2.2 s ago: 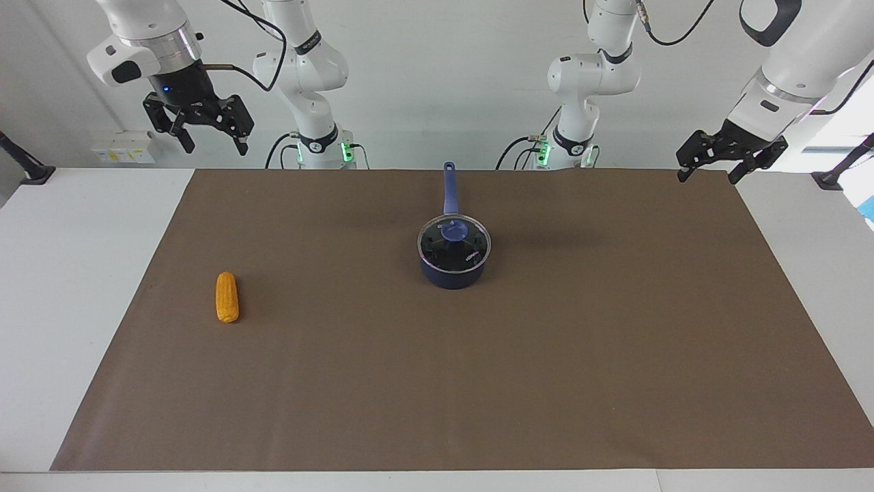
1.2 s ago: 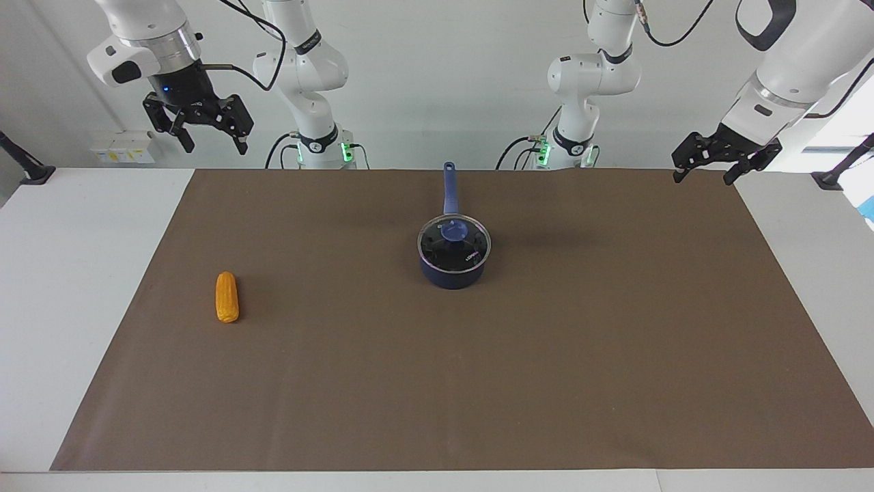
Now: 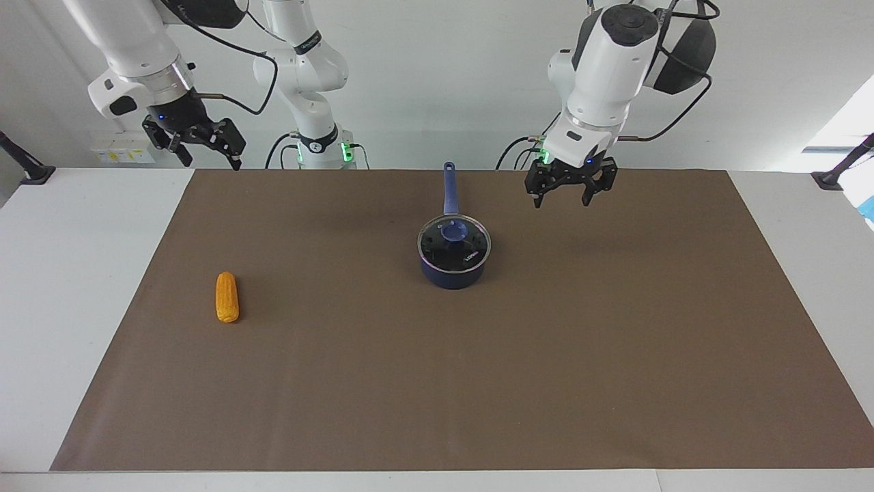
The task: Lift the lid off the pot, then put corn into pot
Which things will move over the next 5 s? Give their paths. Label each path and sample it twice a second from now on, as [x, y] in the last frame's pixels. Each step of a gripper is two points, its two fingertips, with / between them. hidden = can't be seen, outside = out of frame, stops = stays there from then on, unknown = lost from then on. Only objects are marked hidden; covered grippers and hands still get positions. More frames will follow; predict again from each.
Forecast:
yellow corn cob: [227, 297] [227, 297] [227, 297] [227, 297] [227, 297] [227, 297] [225, 298] [233, 291] [284, 266] [356, 247] [412, 236]
glass lid with blue knob: [453, 242] [453, 242] [453, 242] [453, 242] [454, 242] [456, 241] [467, 237] [508, 238] [573, 253] [629, 259] [646, 253]
robot's left gripper: [539, 205]/[583, 203] [479, 224]/[520, 221] [435, 240]/[473, 237] [441, 237]/[478, 234] [441, 237]/[473, 235] [443, 238]/[468, 236] [447, 230]/[474, 227] [496, 229]/[524, 226] [567, 249]/[596, 247] [625, 257]/[653, 254] [641, 249]/[666, 245]
robot's right gripper: [190, 163]/[236, 167] [192, 222]/[236, 222] [191, 290]/[234, 282] [204, 316]/[244, 301] [207, 318]/[246, 303] [211, 316]/[244, 303] [222, 313]/[239, 308] [217, 305]/[235, 301] [275, 271]/[294, 269] [352, 252]/[370, 252] [410, 237]/[427, 237]

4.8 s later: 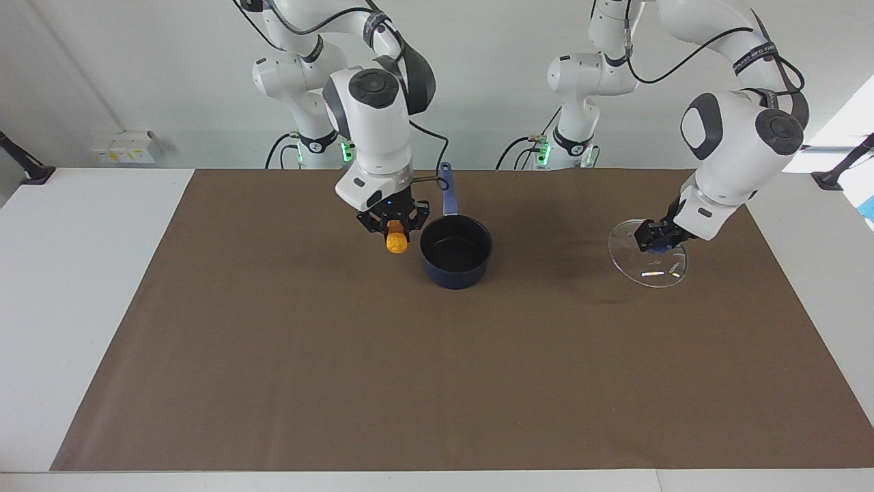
yellow corn cob: [396, 236] [444, 235] [460, 242] [457, 244] [455, 247] [459, 249] stops
robot's left gripper: [643, 250]/[669, 246] [637, 255]/[659, 251] [634, 257]/[662, 250] [651, 255]/[684, 248] [637, 247]/[675, 243] [634, 222]/[677, 224] [647, 193]/[692, 195] [652, 190]/[698, 192] [651, 189]/[698, 193] [654, 189]/[700, 193] [662, 190]/[708, 192]
robot's right gripper: [388, 241]/[406, 240] [438, 238]/[454, 237] [454, 248]/[469, 246] [448, 250]/[464, 248] [447, 253]/[462, 252] [453, 254]/[468, 252] [452, 258]/[467, 256] [449, 261]/[464, 259] [443, 261]/[469, 258] [420, 249]/[460, 246] [355, 216]/[400, 214]

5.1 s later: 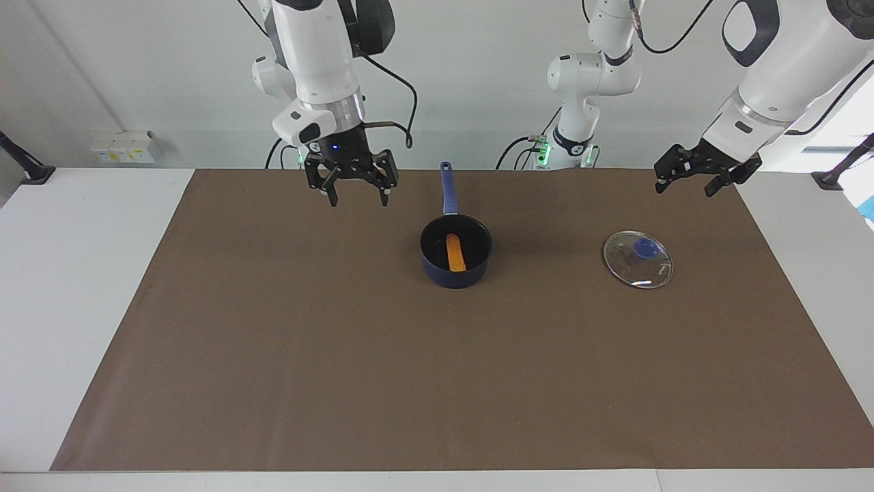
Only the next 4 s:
robot's right gripper: [338, 205]/[385, 205] [279, 165]/[328, 166] [222, 136]/[271, 140] [196, 143]/[247, 144] [195, 150]/[245, 151] [184, 151]/[232, 154] stops

